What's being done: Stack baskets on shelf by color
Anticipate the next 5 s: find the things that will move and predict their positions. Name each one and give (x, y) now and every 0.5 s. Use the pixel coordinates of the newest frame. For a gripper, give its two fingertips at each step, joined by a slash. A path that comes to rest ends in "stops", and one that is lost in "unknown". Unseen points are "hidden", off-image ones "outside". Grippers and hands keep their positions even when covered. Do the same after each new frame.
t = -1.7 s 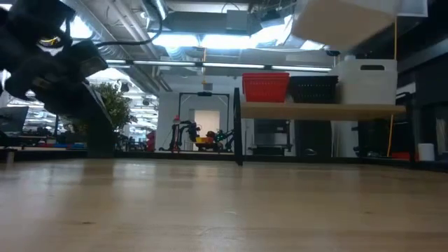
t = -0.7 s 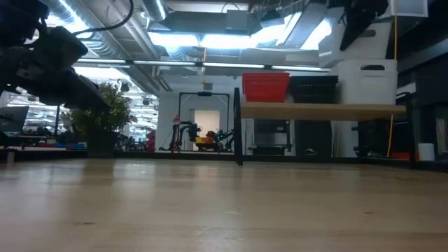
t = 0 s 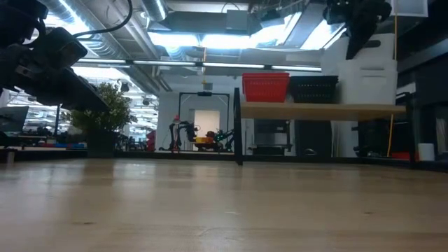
white plastic basket: (358, 59) (359, 63) (360, 70) (361, 75) stops
right gripper: (349, 59)/(346, 59) (350, 59)/(347, 59) (350, 54)/(348, 55) (335, 53)/(332, 55) (320, 67)/(317, 66) (330, 85)/(326, 84) (323, 81)/(320, 80) (317, 71)/(315, 70) (324, 88)/(321, 86) (362, 126)/(359, 124) (379, 118)/(376, 116)

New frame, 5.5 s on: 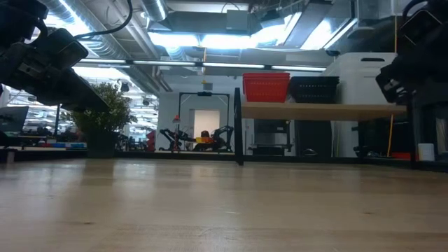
right gripper: (384, 71)/(381, 69) (390, 65)/(388, 63) (383, 68)/(381, 67) (373, 74)/(371, 72) (365, 78)/(363, 76) stops

